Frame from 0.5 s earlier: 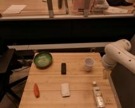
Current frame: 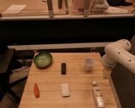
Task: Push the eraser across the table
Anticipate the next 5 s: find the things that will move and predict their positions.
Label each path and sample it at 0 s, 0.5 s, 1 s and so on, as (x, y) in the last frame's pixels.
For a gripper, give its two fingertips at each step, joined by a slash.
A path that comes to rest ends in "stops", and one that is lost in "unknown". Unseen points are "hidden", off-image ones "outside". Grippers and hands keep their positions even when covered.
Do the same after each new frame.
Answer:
robot's right gripper: (104, 78)/(100, 63) (104, 78)/(100, 63) (104, 78)/(100, 63) (102, 77)/(98, 62) (95, 73)/(91, 58) (89, 72)/(85, 58) (85, 72)/(80, 58) (82, 72)/(78, 59) (80, 73)/(76, 59) (79, 73)/(75, 60) (78, 73)/(74, 60)

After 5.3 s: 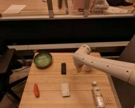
robot's right gripper: (78, 72)/(74, 61) (76, 69)/(75, 65) (75, 69)/(74, 67) (74, 70)/(73, 69) (73, 72)/(73, 70) (72, 73)/(72, 71) (72, 73)/(71, 72) (71, 73)/(70, 72) (69, 73)/(68, 72) (66, 73)/(65, 72) (64, 72)/(63, 71)

